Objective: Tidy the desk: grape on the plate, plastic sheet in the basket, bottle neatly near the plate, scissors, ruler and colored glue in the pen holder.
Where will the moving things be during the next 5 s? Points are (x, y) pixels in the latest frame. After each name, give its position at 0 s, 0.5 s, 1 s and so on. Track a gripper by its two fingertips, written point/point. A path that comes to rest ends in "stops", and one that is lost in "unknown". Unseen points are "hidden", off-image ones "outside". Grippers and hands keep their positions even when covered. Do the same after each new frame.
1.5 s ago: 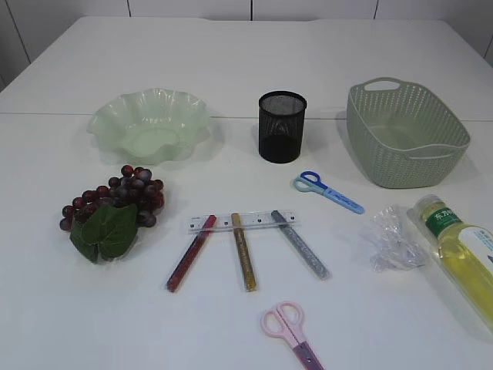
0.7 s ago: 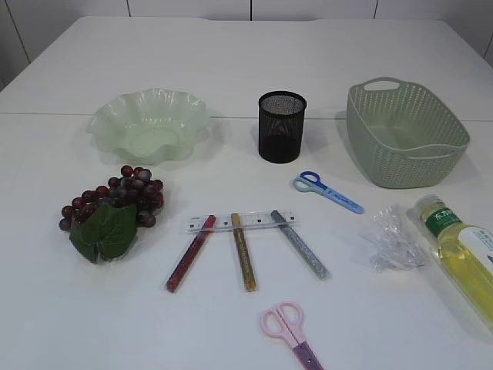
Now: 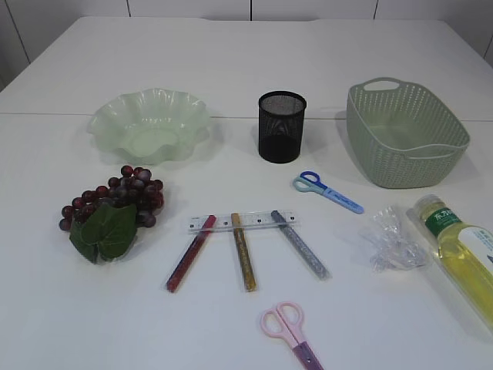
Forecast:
dark red grape bunch with green leaf: (112, 211) (112, 211) (112, 211) (112, 211) (112, 211) (112, 211) (112, 211) (112, 211) (110, 214) (106, 218) (102, 221)
robot's left gripper: outside outside outside outside outside (3, 150)/(36, 144) (109, 152)/(138, 154) (117, 181)/(156, 186) (126, 195)/(162, 200) (132, 204)/(163, 208) (130, 211)/(143, 214)

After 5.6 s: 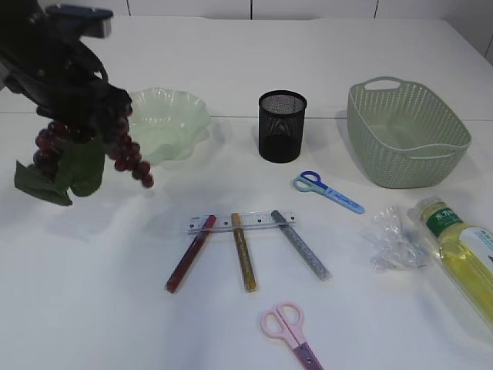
dark red grape bunch with green leaf: (81, 156) (76, 57) (115, 51) (139, 86) (153, 125) stops
robot's left gripper: (99, 129)/(113, 132) (97, 28)/(112, 31) (130, 16)/(143, 18) (156, 55)/(167, 57) (145, 68)/(177, 75) (103, 62)/(139, 70) (37, 53)/(73, 62) (17, 124)/(52, 132) outside/(22, 186) outside/(26, 184) outside/(26, 184)
robot's right gripper: outside outside outside outside outside outside outside (432, 140)/(470, 136) (388, 209)/(426, 199) (370, 227)/(410, 216) (368, 237)/(407, 226)

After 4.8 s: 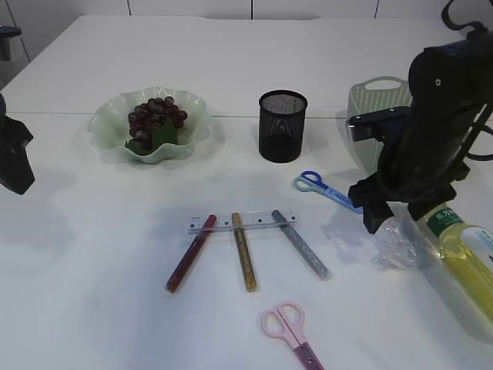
crumpled clear plastic sheet: (401, 240) (401, 246) (402, 249) (408, 242) (404, 133) (439, 96) (391, 123) (382, 133) stops
robot's left gripper: outside/(26, 184) outside/(27, 182) outside/(32, 181) outside/(31, 193) outside/(31, 204) outside/(31, 203) outside/(31, 204) outside/(31, 204) (0, 195)/(32, 203) (6, 196)/(38, 203) (6, 196)/(38, 203)
robot's right gripper: (369, 229)/(408, 217) (371, 238)/(403, 228) (381, 234)/(392, 231) (387, 232)/(388, 231) (388, 115)/(389, 115) (428, 75)/(429, 74) (407, 92)/(441, 90) (442, 103)/(481, 98) outside outside outside

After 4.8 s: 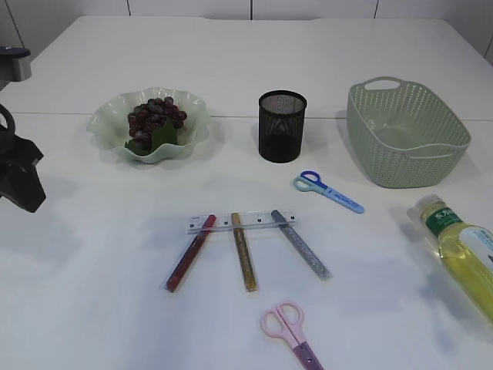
bottle of yellow drink with green label: (467, 261) (467, 261) (467, 261) (467, 261) (467, 261) (470, 261) (468, 263) (467, 258) (454, 218) (436, 174) (389, 103)
robot's left gripper: (6, 196)/(38, 203) (7, 195)/(38, 202) (8, 194)/(39, 201) (9, 192)/(40, 199) (9, 192)/(40, 199) (10, 192)/(40, 199) (11, 191)/(41, 198) (12, 189)/(42, 196) (12, 189)/(42, 196) (14, 187)/(44, 194) (18, 183)/(48, 189)
robot's right gripper: outside outside outside (485, 292)/outside (470, 274)/outside (458, 276)/outside (456, 278)/(491, 265) (458, 276)/(491, 266) (470, 240)/outside (392, 175)/(419, 174) (328, 52)/(346, 55)

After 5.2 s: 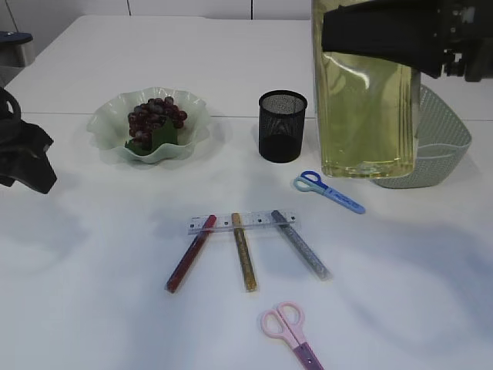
bottle of yellow drink with green label: (367, 69) (366, 70) (365, 70) (365, 70) (365, 70) (365, 72) (365, 73) (364, 72) (362, 59) (358, 61) (346, 69)
robot's left gripper: (22, 178)/(51, 184) (44, 148)/(73, 152) (117, 120)/(140, 125) (127, 130)/(146, 136) (79, 182)/(97, 190) (49, 111)/(71, 117) (115, 66)/(137, 70) (207, 68)/(220, 71) (214, 74)/(239, 75) (266, 79)/(287, 73) (301, 90)/(330, 88)
robot's right gripper: (322, 28)/(336, 33) (321, 25)/(333, 30) (321, 25)/(333, 30) (321, 25)/(333, 30) (321, 25)/(333, 30) (321, 31)/(332, 34) (320, 34)/(332, 35) (320, 38)/(333, 29) outside (309, 4)/(318, 0) (298, 8)/(305, 3)

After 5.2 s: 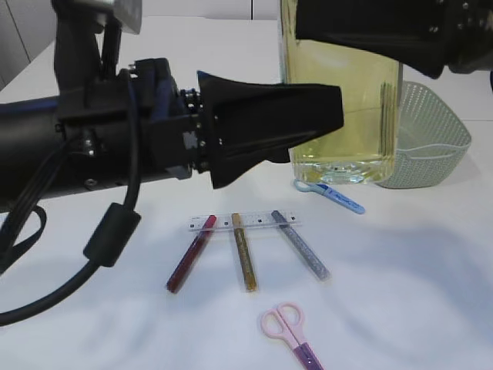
bottle of yellow drink with green label: (342, 71) (331, 77) (322, 82) (322, 81) (322, 81) (324, 82) (325, 84) (325, 85) (319, 86) (255, 63) (196, 54)
robot's left gripper: (310, 110)/(340, 113) (334, 117)/(365, 125) (349, 113)/(382, 126) (365, 117)/(399, 128) (369, 119)/(399, 129) (371, 117)/(398, 126) (372, 115)/(397, 125) (366, 127)/(390, 145) (356, 124)/(377, 144) (297, 88)/(313, 98) (236, 77)/(246, 85)
robot's right gripper: (297, 8)/(305, 4) (275, 17)/(282, 12) (274, 15)/(281, 12) (274, 14)/(281, 12) (274, 14)/(282, 12) (274, 13)/(282, 11) (272, 13)/(283, 11) outside outside outside (365, 112)/(397, 113)

